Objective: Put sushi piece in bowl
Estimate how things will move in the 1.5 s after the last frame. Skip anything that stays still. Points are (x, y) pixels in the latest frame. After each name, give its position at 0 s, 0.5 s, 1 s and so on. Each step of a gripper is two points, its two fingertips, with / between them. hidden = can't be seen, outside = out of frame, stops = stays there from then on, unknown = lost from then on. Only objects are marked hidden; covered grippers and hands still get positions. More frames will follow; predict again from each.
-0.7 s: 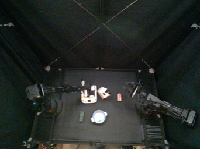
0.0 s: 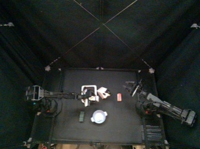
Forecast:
white sushi piece: (97, 99) (97, 107) (96, 113) (97, 114)
robot's left gripper: (97, 96)/(97, 102) (97, 103)/(97, 110) (99, 111)/(98, 118) (99, 111)/(98, 118)

